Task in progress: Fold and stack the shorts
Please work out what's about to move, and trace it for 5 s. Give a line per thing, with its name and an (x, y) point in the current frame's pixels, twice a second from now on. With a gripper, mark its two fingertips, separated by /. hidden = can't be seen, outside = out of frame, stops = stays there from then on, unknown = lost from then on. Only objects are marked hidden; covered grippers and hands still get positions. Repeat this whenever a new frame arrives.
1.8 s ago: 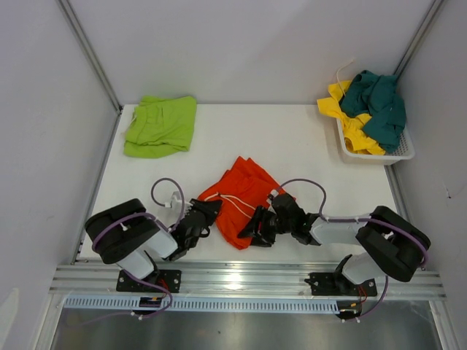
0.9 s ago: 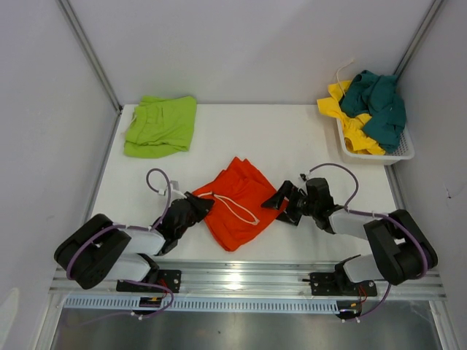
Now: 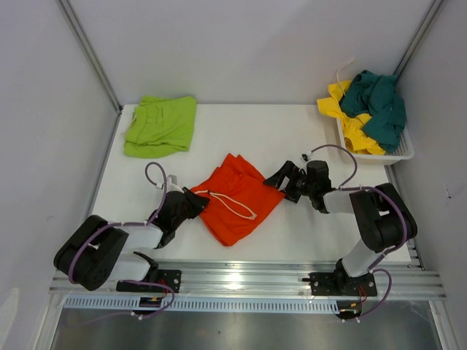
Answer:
orange shorts with white drawstring: (236, 200) (237, 200) (236, 199) (233, 194) (222, 171) (209, 146) (192, 127) (180, 112) (171, 114) (166, 112) (165, 114)
robot's left gripper: (207, 200)/(208, 199) (208, 199)/(209, 197) (208, 194)/(210, 193) (210, 185)/(212, 184) (210, 162)/(211, 161) (196, 128)/(198, 127) (182, 108)/(184, 107) (167, 96)/(169, 95) (159, 99)/(161, 98) (149, 97)/(150, 96) (138, 101)/(153, 90)
robot's right gripper: (264, 183)/(276, 193) (256, 183)/(268, 188) (251, 187)/(260, 188) (252, 193)/(252, 193) (244, 178)/(244, 178) (221, 146)/(221, 146) (198, 127)/(198, 127) (192, 115)/(192, 115) (188, 116)/(192, 122) (196, 119)/(202, 128) (192, 115)/(202, 124)

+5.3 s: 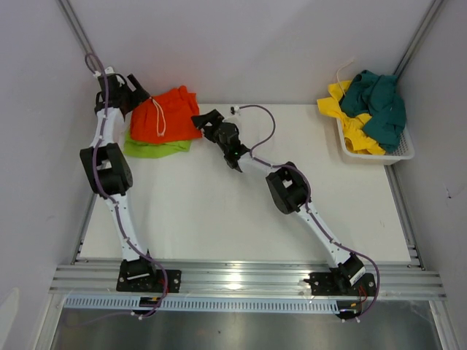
orange shorts with white drawstring: (166, 117) (165, 116) (165, 116) (165, 116) (165, 116) (165, 116) (159, 118) stops
robot's left gripper: (132, 107)/(148, 95) (123, 123)/(140, 108) (138, 153)/(150, 135) (137, 140)/(143, 127) (139, 144)/(145, 130) (142, 136)/(142, 136) (129, 129)/(129, 129) (126, 138)/(132, 124) (117, 149)/(128, 129) (141, 163)/(157, 147) (152, 190)/(171, 181)
robot's right gripper: (193, 119)/(204, 127) (197, 127)/(209, 135) (202, 132)/(215, 141) (205, 131)/(217, 140) (209, 132)/(221, 141) (214, 130)/(225, 139) (214, 130)/(225, 139) (214, 131)/(225, 140) (222, 129)/(237, 137) (254, 154)/(274, 155) (281, 191)/(301, 189)

